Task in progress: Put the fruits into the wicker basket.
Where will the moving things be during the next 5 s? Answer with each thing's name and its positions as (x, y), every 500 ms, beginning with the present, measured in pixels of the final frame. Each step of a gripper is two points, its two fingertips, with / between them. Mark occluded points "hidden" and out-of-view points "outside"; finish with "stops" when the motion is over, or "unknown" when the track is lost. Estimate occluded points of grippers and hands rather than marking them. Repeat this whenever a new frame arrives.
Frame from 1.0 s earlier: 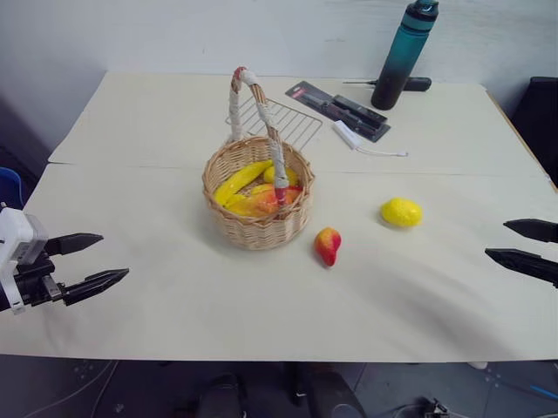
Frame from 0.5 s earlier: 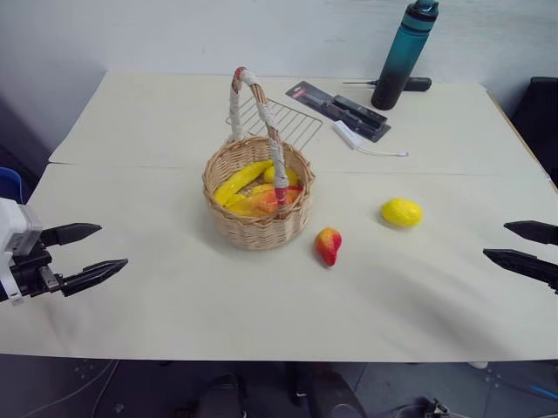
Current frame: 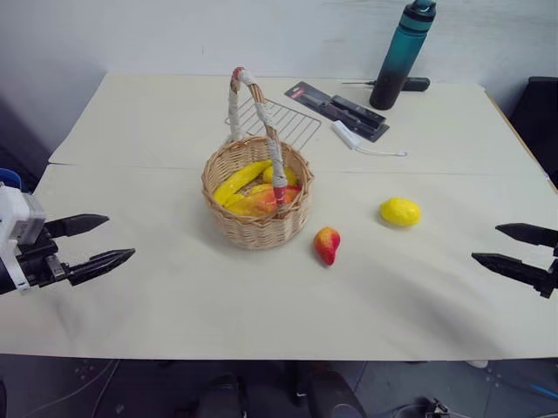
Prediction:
red and yellow pear: (327, 245) (327, 245) (327, 245) (323, 239) (323, 142) (275, 164) (259, 168) (257, 168) (257, 168) (257, 168) (251, 168)
yellow lemon: (400, 212) (400, 212) (400, 212) (400, 212) (393, 208) (396, 208) (390, 205) (387, 204) (351, 186) (265, 145) (242, 173)
left gripper: (109, 218)/(135, 250) (206, 214)/(218, 262) (224, 210)/(235, 259) (222, 206)/(233, 254) (221, 183)/(236, 234) (224, 181)/(241, 231) (238, 184)/(251, 235) (244, 183)/(257, 237) (239, 179)/(252, 233) (222, 172)/(241, 224) (218, 176)/(239, 227)
right gripper: (495, 227)/(472, 254) (385, 214)/(365, 245) (332, 233)/(313, 253) (326, 232)/(312, 244) (324, 134)/(310, 153) (314, 119)/(290, 147) (407, 170)/(377, 196) (407, 199)/(382, 215) (361, 185)/(343, 199) (272, 144)/(260, 165) (326, 139)/(308, 165)

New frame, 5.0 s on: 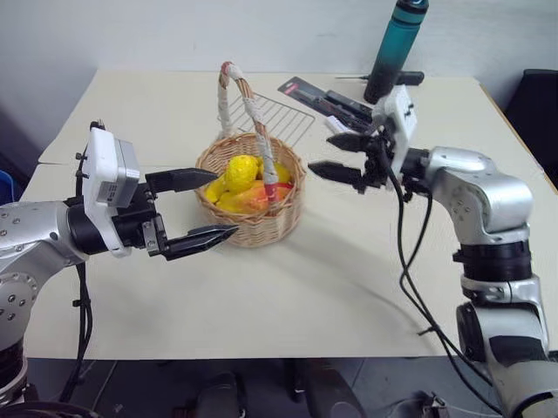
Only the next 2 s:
red and yellow pear: (251, 168) (240, 168) (242, 171) (345, 142) (415, 169)
yellow lemon: (242, 173) (248, 180) (250, 183) (360, 157) (426, 183)
wicker basket: (248, 187) (248, 187) (250, 189) (364, 158) (425, 185)
left gripper: (218, 176)/(239, 227) (222, 171)/(242, 224) (223, 170)/(242, 223) (237, 172)/(253, 225) (252, 170)/(263, 221)
right gripper: (326, 139)/(308, 165) (263, 173)/(243, 203) (257, 186)/(253, 195) (388, 155)/(382, 164) (448, 189)/(434, 197)

